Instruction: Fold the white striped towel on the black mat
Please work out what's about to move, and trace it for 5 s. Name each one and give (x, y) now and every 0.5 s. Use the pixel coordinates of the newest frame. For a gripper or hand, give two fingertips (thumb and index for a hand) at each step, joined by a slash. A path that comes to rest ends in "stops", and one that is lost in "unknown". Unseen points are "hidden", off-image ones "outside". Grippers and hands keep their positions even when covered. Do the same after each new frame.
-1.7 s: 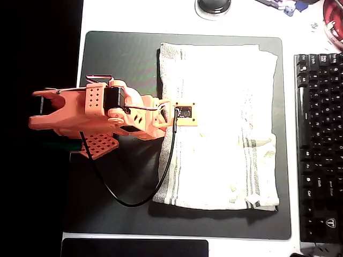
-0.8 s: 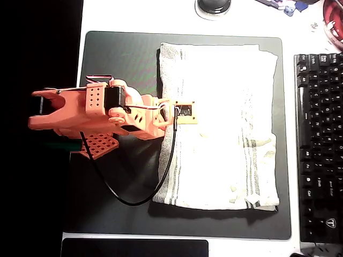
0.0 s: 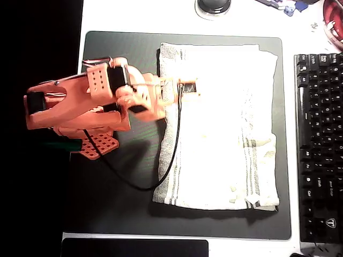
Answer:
orange robot gripper: (165, 116)/(165, 111) (180, 80)/(179, 75) (194, 55)/(191, 49) (204, 48)/(201, 39) (208, 50)/(206, 37) (207, 57)/(206, 40) (207, 60)/(207, 42) (209, 59)/(209, 42) (211, 58)/(211, 43) (212, 59)/(213, 46) (214, 55)/(214, 49)
human hand: outside outside (11, 217)/(26, 193) (25, 204)/(43, 179) (35, 201)/(53, 176) (41, 205)/(59, 182) (40, 203)/(60, 180) (46, 203)/(65, 180) (51, 205)/(70, 183) (47, 211)/(68, 188) (36, 205)/(58, 180)

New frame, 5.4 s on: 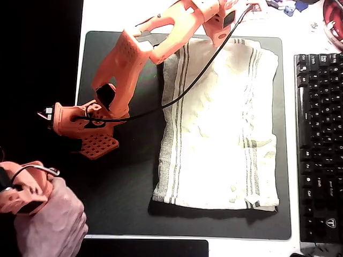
white striped towel: (219, 125) (220, 124) (220, 128) (219, 154) (218, 167) (217, 171) stops
orange robot gripper: (217, 46)/(216, 41) (223, 50)/(222, 45) (225, 82)/(225, 77) (221, 141)/(222, 136) (211, 180)/(214, 176) (204, 190)/(208, 184) (205, 174)/(209, 164) (196, 140)/(199, 130) (177, 125)/(178, 118) (171, 127)/(171, 122) (173, 130)/(173, 125)
human hand: (26, 209)/(50, 181) (12, 240)/(36, 210) outside outside outside outside outside outside outside outside outside

